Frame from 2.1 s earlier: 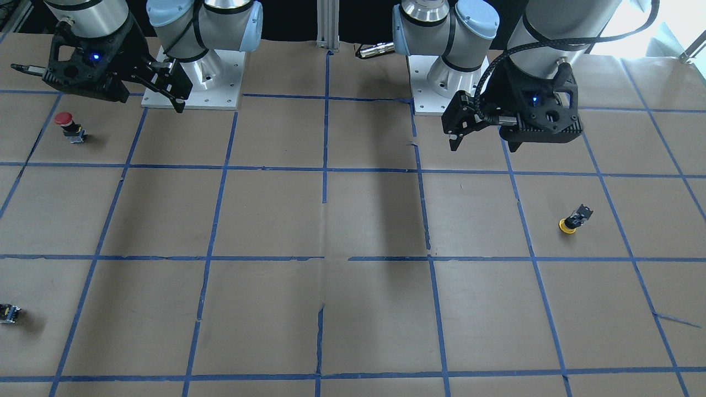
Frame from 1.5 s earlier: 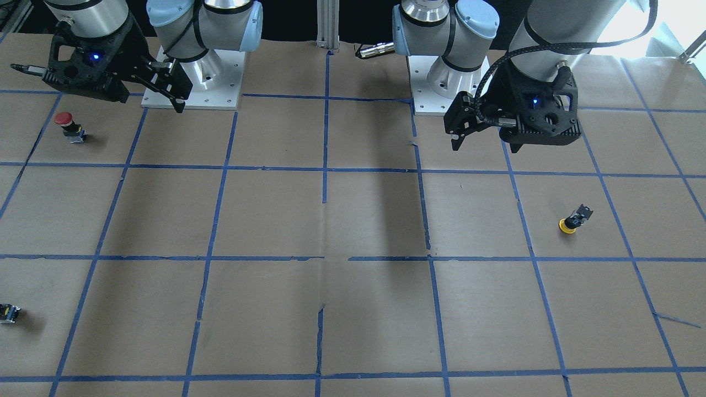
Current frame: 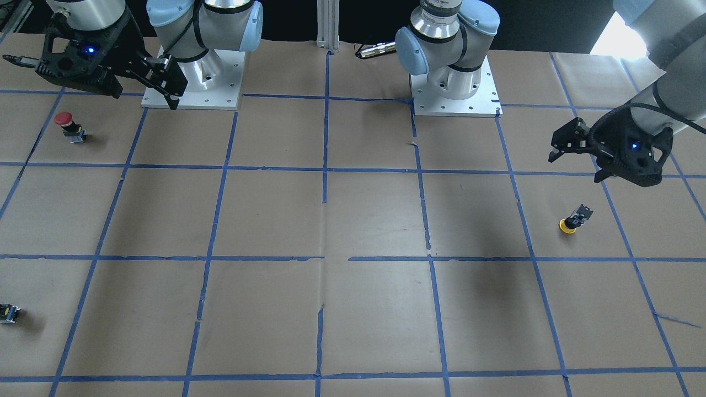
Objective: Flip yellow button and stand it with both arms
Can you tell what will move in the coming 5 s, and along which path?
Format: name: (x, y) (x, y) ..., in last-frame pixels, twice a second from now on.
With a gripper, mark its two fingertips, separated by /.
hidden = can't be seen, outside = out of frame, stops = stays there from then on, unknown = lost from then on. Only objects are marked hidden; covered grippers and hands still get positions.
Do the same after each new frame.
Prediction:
yellow push button: (575, 219) (575, 219) (575, 219) (575, 219) (574, 219) (564, 215) (532, 206) (472, 191) (411, 176) (365, 158) (341, 137)
robot's left gripper: (595, 179)/(554, 160) (608, 201)/(570, 180) (602, 214)/(566, 194) (603, 224)/(567, 205) (592, 223)/(570, 210) (582, 217)/(570, 210) (546, 205)/(535, 197) (483, 191)/(472, 184) (421, 181)/(412, 173) (377, 157)/(372, 147) (347, 133)/(343, 121)
robot's right gripper: (173, 105)/(122, 94) (173, 104)/(121, 93) (173, 104)/(121, 93) (173, 104)/(121, 93) (172, 104)/(120, 93) (173, 105)/(122, 95) (173, 111)/(123, 100) (172, 133)/(129, 118) (184, 143)/(160, 124) (223, 140)/(216, 116) (265, 151)/(257, 126)

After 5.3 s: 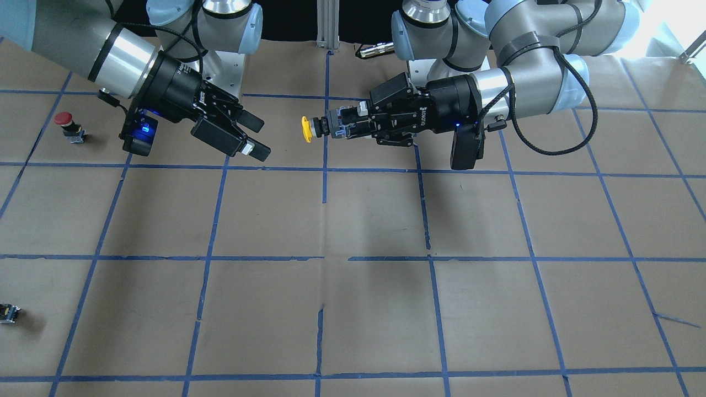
yellow push button: (328, 126) (327, 122) (326, 121) (326, 120) (325, 119) (325, 119) (324, 119) (323, 118) (277, 141) (217, 171) (157, 201)
robot's left gripper: (344, 131)/(341, 118) (343, 128)/(340, 114) (343, 127)/(340, 113) (343, 127)/(340, 114) (343, 126)/(340, 112) (343, 126)/(340, 112) (345, 127)/(341, 107) (353, 134)/(347, 99) (380, 153)/(362, 119) (427, 174)/(393, 154) (479, 178)/(437, 169)
robot's right gripper: (268, 152)/(264, 126) (302, 136)/(294, 111) (310, 127)/(302, 106) (313, 126)/(306, 107) (315, 133)/(309, 116) (316, 133)/(311, 120) (316, 132)/(312, 121) (313, 133)/(310, 123) (265, 159)/(265, 149) (211, 190)/(205, 183) (139, 208)/(123, 207)

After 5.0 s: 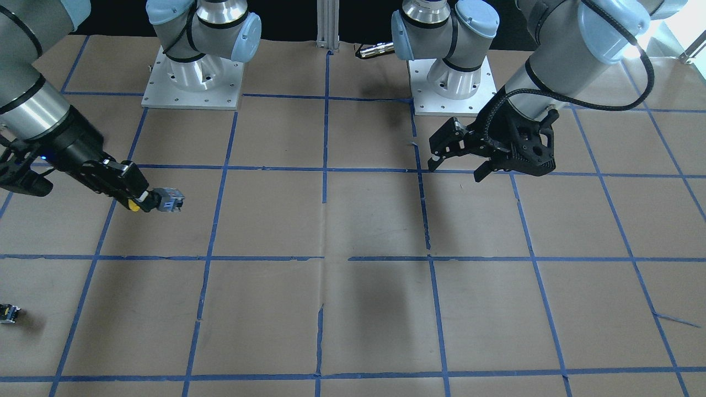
yellow push button: (157, 201) (95, 211) (50, 217) (36, 215) (36, 215) (40, 215) (42, 213) stops
robot's left gripper: (479, 178)/(437, 169) (509, 186)/(458, 179) (513, 188)/(461, 182) (512, 191)/(461, 185) (513, 180)/(461, 174) (526, 173)/(473, 169) stops
robot's right gripper: (139, 208)/(123, 207) (75, 219)/(54, 221) (35, 216)/(12, 220) (30, 216)/(8, 220) (41, 217)/(19, 221) (41, 217)/(20, 221) (45, 215)/(24, 219) (43, 213)/(22, 217) (49, 210)/(16, 216) (48, 202)/(0, 208) (38, 189)/outside

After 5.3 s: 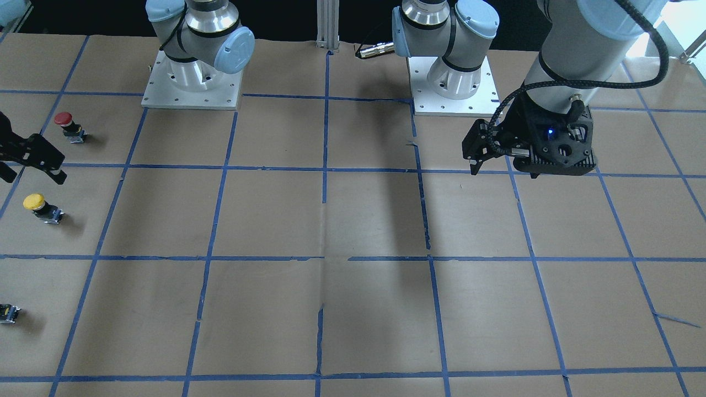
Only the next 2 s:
robot's right gripper: (60, 181)/(14, 179) (150, 144)/(100, 140) (206, 117)/(154, 114) (197, 120)/(144, 116) (187, 123)/(135, 118)

